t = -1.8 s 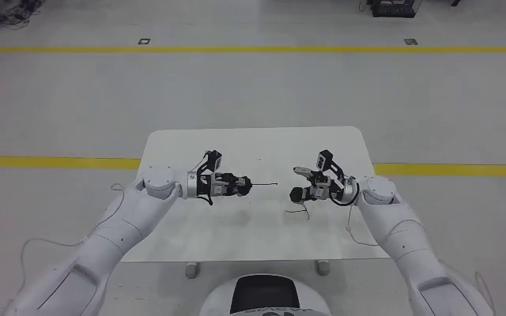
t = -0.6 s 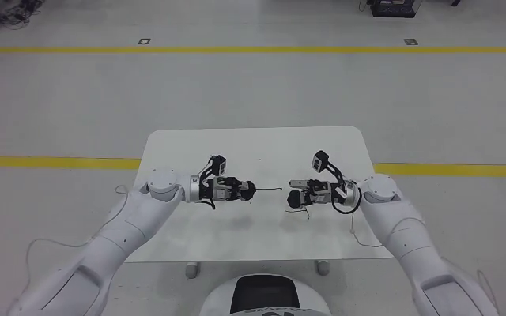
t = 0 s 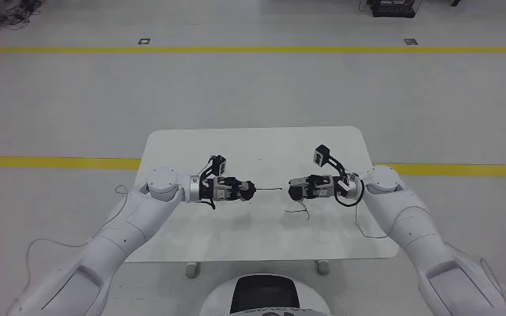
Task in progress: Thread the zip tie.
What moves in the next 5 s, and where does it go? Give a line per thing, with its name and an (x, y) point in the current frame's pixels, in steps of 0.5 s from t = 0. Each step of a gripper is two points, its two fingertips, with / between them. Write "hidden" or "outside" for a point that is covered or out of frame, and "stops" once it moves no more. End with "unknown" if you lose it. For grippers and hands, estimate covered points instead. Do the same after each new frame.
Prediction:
robot's left gripper: (255, 189)/(255, 189) (255, 189)/(255, 189) (255, 189)/(255, 189) (255, 189)/(255, 189) (255, 189)/(255, 189) (255, 189)/(255, 189) (255, 189)/(255, 189) (254, 191)/(255, 187) (246, 202)/(253, 174) (262, 207)/(273, 179) (271, 208)/(282, 179)
robot's right gripper: (290, 183)/(289, 193) (284, 184)/(284, 193) (279, 185)/(280, 190) (278, 185)/(278, 190) (278, 187)/(278, 189) (279, 187)/(279, 189) (279, 189)/(279, 190) (280, 189)/(280, 190) stops

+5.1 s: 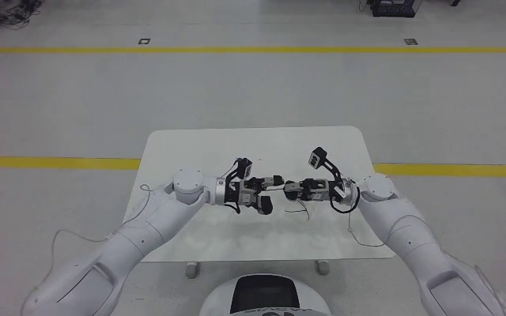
robot's left gripper: (270, 208)/(281, 179) (269, 206)/(278, 175) (267, 205)/(275, 174) (267, 204)/(274, 173) (267, 204)/(273, 172) (266, 203)/(271, 170) (268, 204)/(273, 172) (274, 198)/(277, 181) (275, 192)/(276, 188) stops

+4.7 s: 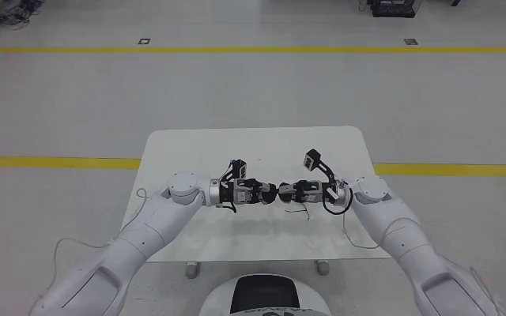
black zip tie: (265, 190) (264, 190) (262, 188) (258, 186) (255, 186) (259, 190) stops
robot's left gripper: (276, 192)/(277, 190) (276, 191)/(276, 191) (273, 189)/(273, 188) (272, 185)/(272, 184) (265, 182)/(265, 182) (269, 186)/(269, 186) stops
robot's right gripper: (277, 192)/(277, 192) (277, 193)/(277, 193) (286, 179)/(283, 196) (290, 175)/(285, 199) (290, 175)/(285, 199) (290, 175)/(285, 199) (290, 175)/(285, 199) (290, 175)/(285, 199) (282, 160)/(287, 190) (279, 161)/(286, 195) (279, 161)/(286, 195)

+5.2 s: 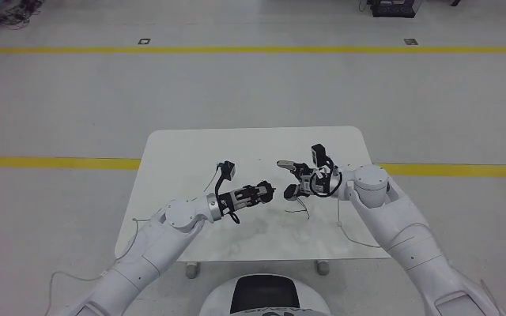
black zip tie: (262, 192) (240, 190) (236, 190) stops
robot's left gripper: (272, 189)/(272, 188) (250, 186)/(250, 185) (245, 186)/(245, 186) stops
robot's right gripper: (279, 161)/(286, 195) (279, 161)/(286, 195) (282, 167)/(292, 199) (274, 167)/(289, 199) (270, 169)/(286, 202) (269, 170)/(287, 201) (273, 170)/(291, 200) (275, 170)/(293, 201) (272, 179)/(299, 199) (273, 189)/(303, 200) (284, 199)/(318, 199)

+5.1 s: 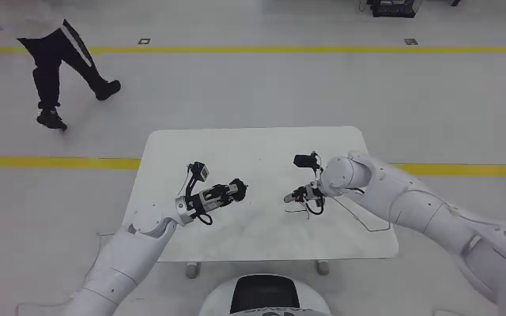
robot's right gripper: (284, 200)/(318, 199) (280, 197)/(314, 200) (281, 196)/(315, 197) (279, 203)/(314, 196) (282, 208)/(315, 199) (293, 206)/(308, 201) (297, 207)/(306, 204) (298, 208)/(308, 204) (297, 209)/(309, 205) (298, 209)/(306, 206) (296, 207)/(311, 201)

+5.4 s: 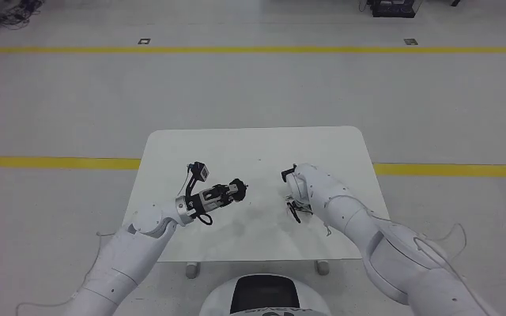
black zip tie: (234, 190) (234, 190) (234, 190) (234, 190) (234, 190) (234, 190) (234, 190) (234, 190) (234, 190) (234, 190) (249, 190)
black zip tie: (304, 207) (304, 205) (302, 203) (301, 202) (302, 202) (305, 201) (302, 196) (300, 188) (304, 181) (306, 176) (298, 184)
robot's left gripper: (245, 186)/(245, 186) (245, 186)/(245, 186) (245, 186)/(245, 186) (245, 186)/(245, 186) (245, 186)/(245, 186) (245, 186)/(245, 186) (245, 186)/(245, 186) (245, 186)/(245, 186) (245, 186)/(245, 186) (245, 186)/(245, 186) (258, 187)/(258, 187)
robot's right gripper: (299, 208)/(312, 204) (304, 207)/(304, 207) (302, 202)/(302, 202) (299, 200)/(299, 200) (300, 202)/(300, 202) (304, 202)/(304, 202) (301, 194)/(301, 194) (298, 186)/(298, 187) (301, 179)/(301, 180) (299, 176)/(299, 176) (291, 183)/(291, 184)

